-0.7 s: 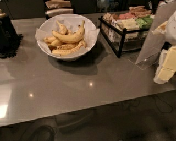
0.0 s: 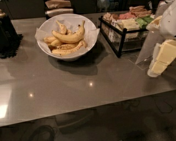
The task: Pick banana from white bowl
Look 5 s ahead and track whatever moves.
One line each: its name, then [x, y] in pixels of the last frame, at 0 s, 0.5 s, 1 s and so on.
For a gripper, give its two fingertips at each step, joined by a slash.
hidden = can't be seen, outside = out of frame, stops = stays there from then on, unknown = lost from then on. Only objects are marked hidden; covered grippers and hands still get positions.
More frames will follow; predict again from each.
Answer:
robot gripper with yellow fingers: [151, 75]/[147, 28] [123, 58]/[115, 20] [113, 50]/[105, 14] [110, 48]/[103, 13] [101, 40]/[93, 7] [87, 34]/[79, 4] [78, 34]/[71, 6] [74, 38]/[69, 13] [75, 46]/[70, 23] [73, 49]/[70, 31] [72, 47]/[70, 34]

